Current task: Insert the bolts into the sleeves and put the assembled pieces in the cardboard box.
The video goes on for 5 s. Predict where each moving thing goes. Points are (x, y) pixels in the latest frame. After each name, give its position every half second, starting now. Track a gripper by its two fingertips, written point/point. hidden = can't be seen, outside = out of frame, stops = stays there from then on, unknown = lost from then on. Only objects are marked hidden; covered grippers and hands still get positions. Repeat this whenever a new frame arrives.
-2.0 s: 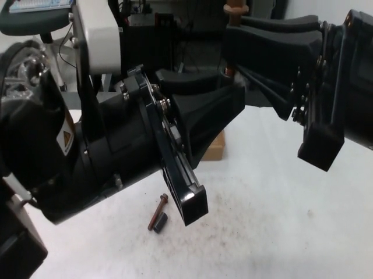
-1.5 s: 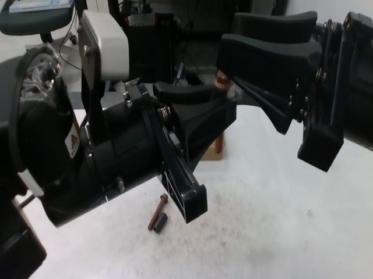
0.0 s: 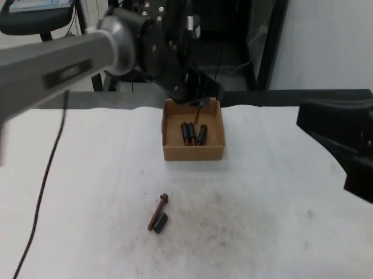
rusty bolt: (200, 107) (186, 122) (179, 129) (174, 134) stops
left gripper: (195, 98)/(206, 101) (182, 116)/(192, 117) (172, 118)/(186, 113) (157, 124)/(174, 116) (121, 147)/(133, 146) (85, 169)/(92, 175) (95, 176)/(101, 183) (139, 174)/(147, 179) (160, 180)/(170, 183) (157, 192)/(167, 195) (158, 198)/(167, 201)
right gripper: (298, 116)/(303, 109) (299, 162)/(304, 155) (300, 168)/(304, 160) (290, 169)/(295, 161) (242, 151)/(246, 145) (193, 133)/(198, 129) (192, 110)/(197, 105) (237, 83)/(240, 76) (264, 84)/(268, 77) (272, 95)/(276, 88) (272, 96)/(276, 89)

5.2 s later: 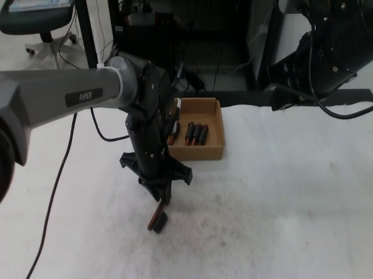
rusty bolt: (159, 212) (155, 216) (153, 219) (153, 219) (153, 219) (154, 208) (154, 194) (154, 181) (116, 159) (81, 172) (71, 186)
black sleeve: (160, 223) (159, 225) (157, 230) (155, 233) stops
left gripper: (158, 201)/(167, 203) (155, 208)/(164, 211) (149, 214)/(163, 220) (146, 213)/(162, 222) (149, 212)/(162, 221) (151, 202)/(162, 209) (152, 190)/(161, 195) (153, 177)/(161, 181) (116, 151)/(127, 157) (80, 161)/(92, 168) (68, 174)/(81, 182)
right gripper: (272, 96)/(276, 89) (272, 96)/(276, 89) (272, 96)/(276, 89) (272, 96)/(276, 89) (272, 96)/(276, 89) (272, 97)/(276, 90) (272, 98)/(276, 91) (272, 100)/(276, 92) (238, 129)/(238, 121) (182, 159)/(183, 147) (162, 220)/(162, 196)

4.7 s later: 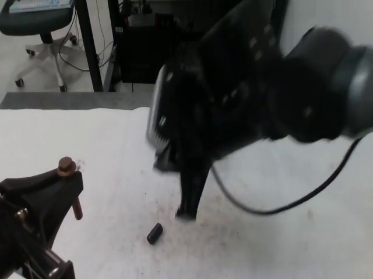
black sleeve: (155, 234) (155, 234) (155, 234) (155, 234) (155, 234) (154, 234) hidden hidden hidden (170, 241) hidden
right gripper: (156, 169)/(159, 155) (166, 254)/(164, 224) (163, 254)/(162, 224) (161, 254)/(159, 225) (158, 250)/(156, 226) (154, 243)/(152, 227) (167, 230)/(163, 214) (176, 247)/(164, 223) (177, 254)/(164, 228) (186, 252)/(168, 231) (186, 253)/(166, 234)

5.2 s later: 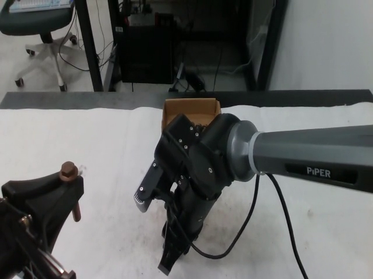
rusty bolt: (72, 190) (72, 190) (72, 190) (73, 162) (106, 145) (172, 124) (189, 90) (190, 88) (190, 101) (190, 103) (191, 108)
black sleeve: hidden hidden hidden hidden hidden (202, 172) (196, 161) (197, 143) stops
left gripper: (69, 178)/(82, 186) (69, 178)/(82, 186) (69, 178)/(82, 186) (67, 149)/(81, 156) (98, 130)/(112, 138) (164, 107)/(177, 118) (182, 73)/(194, 84) (182, 71)/(200, 83) (184, 82)/(198, 95) (184, 84)/(197, 97) (186, 89)/(198, 103)
right gripper: (185, 254)/(164, 235) (184, 257)/(164, 238) (184, 259)/(164, 241) (183, 200)/(173, 186) (192, 168)/(191, 156) (200, 184)/(205, 168) (191, 174)/(199, 158) (192, 157)/(201, 141) stops

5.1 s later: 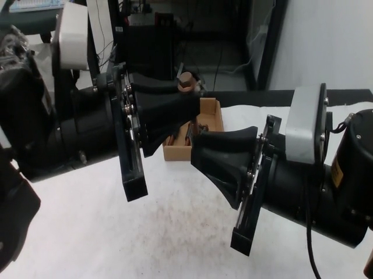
rusty bolt: (191, 109) (196, 121) (202, 133) (207, 145) (203, 109) (198, 94) (189, 110) (184, 129) (182, 138) stops
black sleeve: (198, 144) (200, 142) (203, 140) (205, 138) hidden hidden (185, 109) (184, 126) (183, 137) stops
left gripper: (186, 91)/(199, 104) (162, 61)/(175, 72) (138, 32)/(151, 40) (114, 3)/(128, 8) (109, 69)/(120, 74) (105, 108)/(114, 113) (102, 106)/(110, 112) (100, 105)/(108, 110) (80, 104)/(88, 110) (59, 148)/(66, 153) (55, 206)/(62, 210)
right gripper: (192, 156)/(202, 141) (194, 153)/(204, 138) (197, 149)/(206, 134) (199, 146)/(207, 131) (198, 106)/(205, 99) (193, 89)/(201, 86) (185, 106)/(193, 104) (190, 118)/(191, 107) (218, 101)/(213, 85) (274, 114)/(276, 99) (333, 220)/(338, 212)

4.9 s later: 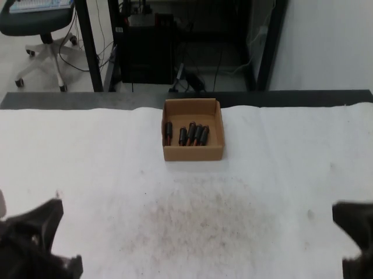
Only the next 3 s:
left gripper: (55, 203)/(62, 208) (56, 218)/(63, 222) (58, 232)/(65, 237) (64, 244)/(70, 248) (72, 253)/(79, 257) outside outside
right gripper: (333, 216)/(338, 208) (333, 235)/(338, 227) (333, 254)/(338, 247) (330, 268)/(335, 263) (324, 278)/(329, 277) (320, 277)/(326, 272) (318, 276)/(323, 270)

